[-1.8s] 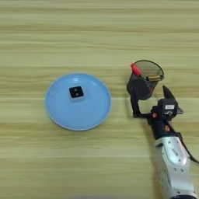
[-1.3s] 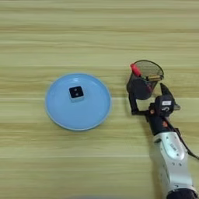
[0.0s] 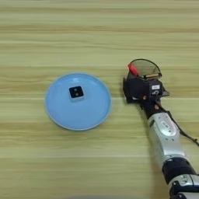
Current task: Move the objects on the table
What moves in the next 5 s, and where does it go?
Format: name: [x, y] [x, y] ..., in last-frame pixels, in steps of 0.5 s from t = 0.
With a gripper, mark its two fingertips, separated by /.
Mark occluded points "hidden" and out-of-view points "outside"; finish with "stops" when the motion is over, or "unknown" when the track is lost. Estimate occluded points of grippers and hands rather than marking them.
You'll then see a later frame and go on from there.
black mesh pen holder: [143, 78] [143, 83] [144, 87] [144, 91] [144, 91] [145, 91] [145, 90] [146, 90] [146, 89] [146, 87] [146, 86]
yellow-handled screwdriver: [147, 77] [148, 81] [149, 86] [150, 90] [150, 90] [151, 89] [152, 89] [153, 89] [153, 88] [152, 86] [152, 85]
red and black marker: [139, 78] [140, 82] [140, 87] [140, 90] [140, 90] [141, 90] [143, 89] [144, 89] [144, 88] [143, 86] [143, 84]
black robot gripper: [124, 77]/[153, 74] [125, 82]/[154, 78] [127, 86]/[154, 82] [125, 92]/[155, 87] [128, 95]/[159, 89] [133, 98]/[164, 93] [138, 102]/[170, 97] [143, 101]/[175, 97] [145, 95]/[179, 91] [145, 90]/[179, 86] [144, 85]/[178, 82]

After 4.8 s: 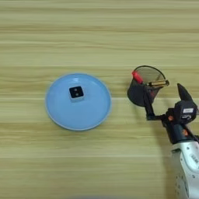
black mesh pen holder: [146, 86] [146, 86] [146, 86] [146, 86] [147, 85] [147, 85] [147, 84] [147, 83] [147, 81] stops
yellow-handled screwdriver: [152, 85] [152, 85] [152, 85] [152, 85] [152, 84] [151, 83] [151, 82] [153, 77] [159, 68] [159, 60] [142, 62]
red and black marker: [143, 84] [143, 84] [143, 84] [143, 84] [144, 84] [145, 83] [144, 82] [144, 80] [143, 78] stops
black robot gripper: [144, 86]/[178, 83] [144, 84]/[179, 81] [144, 81]/[178, 78] [143, 78]/[176, 76] [146, 77]/[171, 76] [149, 77]/[166, 76] [153, 76]/[164, 75] [157, 71]/[165, 70] [163, 63]/[172, 62] [162, 54]/[171, 53] [143, 57]/[151, 55]

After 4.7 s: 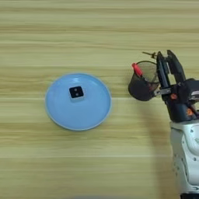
yellow-handled screwdriver: [158, 56] [131, 66] [109, 75] [107, 86] [103, 90] [97, 93] [93, 95] [91, 98] stops
blue round plate: [78, 102] [78, 102] [78, 102] [79, 101] [81, 100] [84, 99] [86, 98] stops
black robot gripper: [159, 51]/[168, 50] [132, 61]/[140, 59] [110, 71]/[117, 68] [108, 81]/[114, 78] [105, 87]/[111, 84] [101, 92]/[108, 89] [98, 94]/[108, 90] [101, 85]/[122, 76] [118, 69]/[151, 60] [121, 66]/[152, 58] [122, 66]/[152, 59]

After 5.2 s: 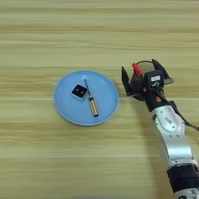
black mesh pen holder: [146, 81] [146, 81] [146, 81] [146, 81] [145, 81] [144, 81] [143, 82] stops
red and black marker: [143, 78] [143, 78] [143, 78] [144, 74] [145, 71] [146, 67] [135, 67] [124, 66] [103, 82] [95, 93] [92, 97]
black robot gripper: [123, 66]/[152, 59] [124, 64]/[151, 58] [128, 63]/[146, 59] [131, 60]/[145, 56] [133, 56]/[144, 54] [136, 52]/[143, 51] [123, 53]/[130, 50] [110, 54]/[117, 50] [83, 80]/[87, 74] [75, 90]/[79, 84] [72, 97]/[77, 88]

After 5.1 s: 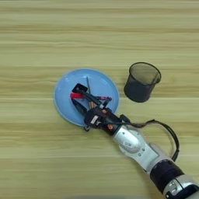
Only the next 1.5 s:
red and black marker: [91, 97] [86, 101] stops
black robot gripper: [71, 98]/[76, 89] [69, 96]/[82, 79] [88, 74]/[115, 56] [119, 73]/[153, 61]

